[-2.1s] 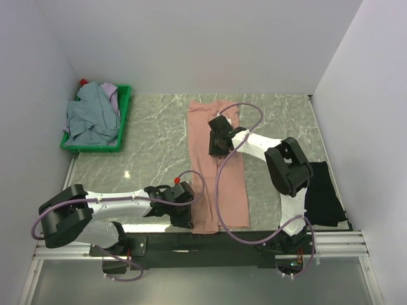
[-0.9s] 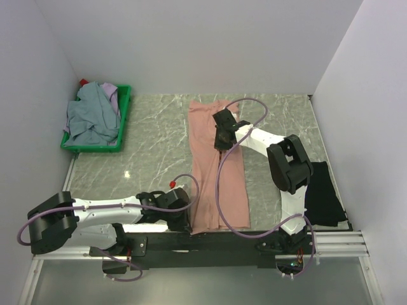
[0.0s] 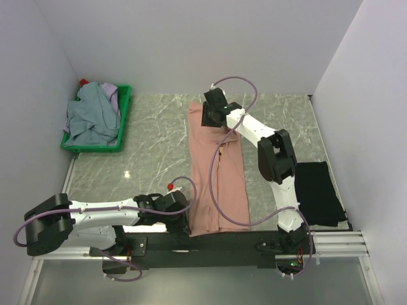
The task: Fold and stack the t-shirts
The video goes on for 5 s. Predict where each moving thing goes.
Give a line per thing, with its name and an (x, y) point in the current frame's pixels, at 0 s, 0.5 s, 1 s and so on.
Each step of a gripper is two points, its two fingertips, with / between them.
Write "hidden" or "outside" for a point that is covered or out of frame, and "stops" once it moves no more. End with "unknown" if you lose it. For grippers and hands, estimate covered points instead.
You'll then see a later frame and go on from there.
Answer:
robot's left gripper: (190, 233)/(190, 233) (190, 233)/(190, 233) (190, 233)/(190, 233) (190, 233)/(190, 233) (190, 233)/(190, 233) (189, 234)/(189, 234) (189, 234)/(189, 234) (189, 233)/(189, 233) (189, 233)/(189, 233) (189, 233)/(189, 233) (190, 221)/(198, 219)
robot's right gripper: (204, 125)/(211, 125) (208, 135)/(212, 135) (209, 130)/(209, 130) (207, 132)/(211, 132) (208, 135)/(211, 135) (210, 135)/(210, 135) (213, 130)/(213, 130) (216, 129)/(216, 129) (217, 128)/(217, 128) (215, 129)/(221, 130) (219, 128)/(228, 130)

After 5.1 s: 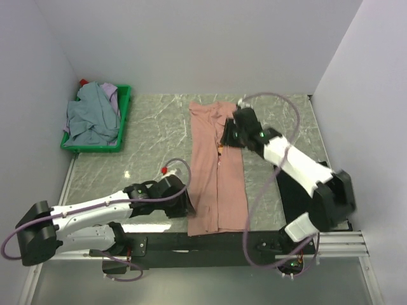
pink t-shirt: (218, 169) (218, 169) (218, 169) (211, 162) (205, 155) stops
robot's left gripper: (187, 214)/(195, 212) (179, 175)/(189, 170) (188, 133)/(197, 129) (191, 124)/(191, 124) (176, 115)/(178, 113) (176, 115)/(179, 112) (178, 114)/(179, 113) stops
robot's right gripper: (221, 141)/(229, 142) (217, 208)/(224, 207) (221, 206)/(229, 206) (230, 195)/(238, 195) (219, 202)/(227, 202) (200, 199)/(208, 198) (201, 205)/(205, 203) (207, 205)/(207, 205) (202, 203)/(206, 201) (204, 205)/(205, 205) (208, 204)/(208, 204)

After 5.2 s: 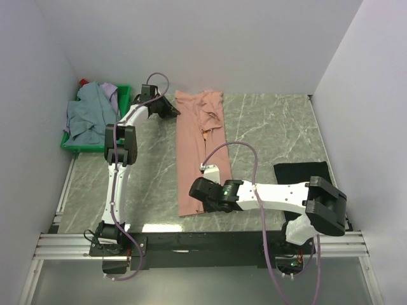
pink t-shirt: (203, 153) (203, 153) (203, 153) (203, 153) (203, 153) (203, 153) (203, 153) (204, 154) (204, 151) (203, 143) (203, 140)
robot's left gripper: (180, 114)/(180, 114) (174, 117)/(180, 110) (158, 130)/(164, 125) (163, 188)/(168, 184) (173, 209)/(179, 205) (181, 213)/(185, 211) (186, 215)/(186, 215) (188, 228)/(188, 228) (185, 190)/(185, 190) (187, 154)/(187, 154) (184, 150)/(184, 150)
robot's right gripper: (208, 205)/(208, 205) (204, 204)/(213, 202) (234, 190)/(242, 192) (231, 198)/(238, 201) (232, 202)/(238, 204) (231, 202)/(236, 204) (232, 204)/(233, 205) (233, 217)/(233, 217) (226, 181)/(226, 181) (225, 153)/(225, 153) (225, 148)/(225, 148)

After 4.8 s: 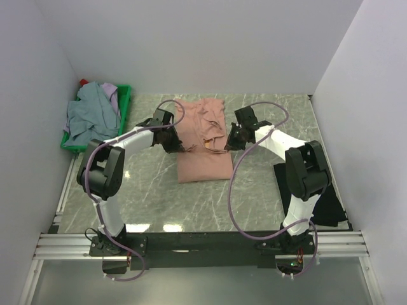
robot's left gripper: (184, 150)/(184, 150) (184, 142)/(184, 142) (172, 140)/(181, 134) (194, 144)/(194, 143) (185, 139)/(185, 139) (184, 135)/(187, 132) (201, 164)/(203, 162) (193, 172)/(196, 170) (177, 179)/(186, 173) (184, 181)/(190, 177) (186, 179)/(186, 179)
robot's right gripper: (226, 149)/(226, 149) (225, 138)/(225, 138) (225, 133)/(232, 137) (207, 140)/(211, 141) (216, 154)/(219, 156) (224, 153)/(227, 156) (209, 164)/(212, 166) (226, 172)/(228, 174) (237, 171)/(243, 175) (235, 168)/(242, 171) (235, 175)/(235, 175)

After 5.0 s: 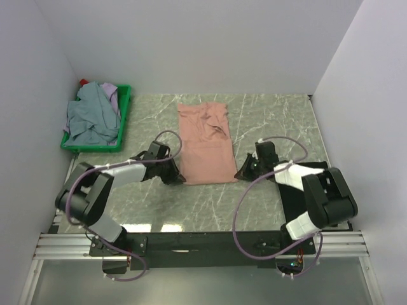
pink t-shirt: (205, 145) (206, 171) (206, 174) (207, 175) (207, 175) (207, 175) (207, 175) (207, 171) (207, 160) (205, 151) (202, 145)
robot's left gripper: (185, 180)/(185, 180) (180, 211)/(180, 211) (171, 209)/(180, 205) (169, 213)/(177, 210) (174, 221)/(180, 217) (177, 221)/(182, 218) (181, 220)/(181, 220) (185, 208)/(185, 208) (185, 172)/(185, 172) (183, 137)/(183, 137) (175, 125)/(178, 121)
robot's right gripper: (236, 176)/(236, 176) (236, 207)/(236, 207) (237, 181)/(244, 184) (238, 192)/(244, 194) (237, 217)/(243, 219) (235, 217)/(240, 220) (238, 216)/(238, 216) (239, 204)/(239, 204) (239, 168)/(239, 168) (230, 126)/(230, 126) (218, 117)/(218, 118)

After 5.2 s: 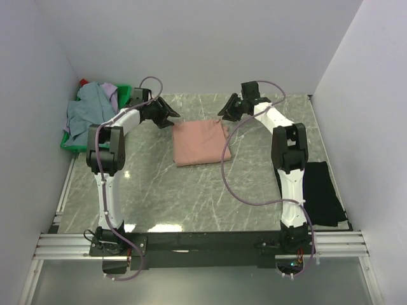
robot's left gripper: (174, 124)/(179, 116) (166, 121)/(172, 115) (172, 124)/(176, 120) (176, 121)/(177, 121) (177, 121)/(177, 121) (182, 118)/(182, 118) (180, 122)/(185, 116) (179, 105)/(179, 105) (187, 130)/(187, 130) (181, 129)/(181, 129) (183, 125)/(183, 125)
robot's right gripper: (219, 115)/(222, 118) (223, 113)/(230, 116) (217, 115)/(224, 118) (216, 119)/(221, 121) (218, 121)/(218, 121) (223, 114)/(223, 114) (230, 125)/(232, 125) (229, 116)/(230, 117) (217, 134)/(217, 134) (226, 129)/(226, 129) (222, 128)/(222, 129)

